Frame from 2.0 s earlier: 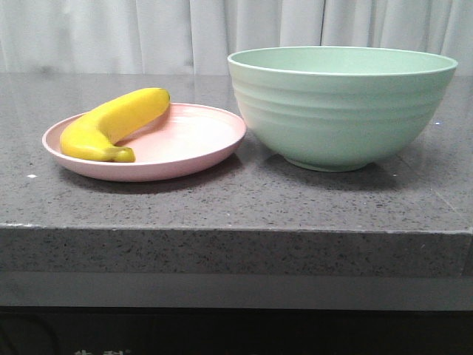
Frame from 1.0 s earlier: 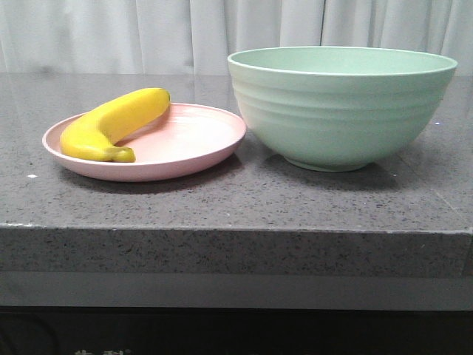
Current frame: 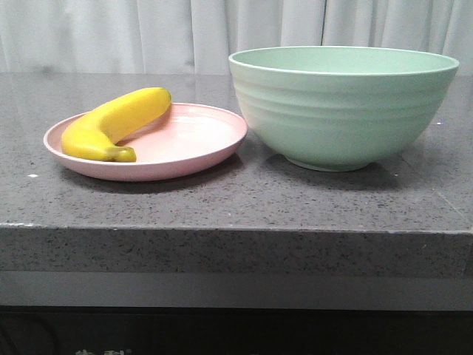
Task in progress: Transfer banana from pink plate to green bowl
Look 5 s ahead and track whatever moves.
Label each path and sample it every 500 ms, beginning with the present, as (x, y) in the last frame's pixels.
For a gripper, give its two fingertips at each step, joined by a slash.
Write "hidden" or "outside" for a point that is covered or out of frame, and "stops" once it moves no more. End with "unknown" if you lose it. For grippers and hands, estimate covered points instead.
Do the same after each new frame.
yellow banana: (113, 123) (113, 123) (113, 123) (113, 123) (113, 123) (116, 123) (119, 71) (122, 18) (116, 7) (128, 11) (159, 21)
robot's left gripper: outside outside outside (55, 82)/(103, 83) (75, 116)/(115, 118) (83, 139)/(119, 142) (94, 102)/(118, 103) (140, 13)/(167, 9) outside outside outside

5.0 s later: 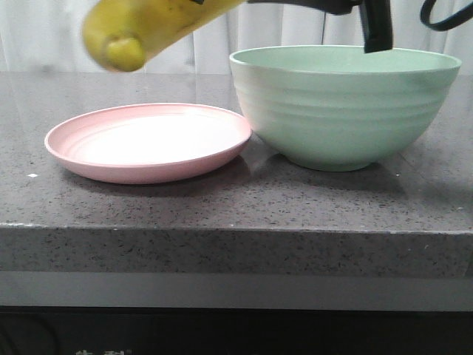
yellow banana: (157, 21) (324, 9) (316, 69) (310, 75) stops
robot's right gripper: outside outside (309, 6)/(329, 12) (303, 12)/(331, 19) outside outside outside outside stops

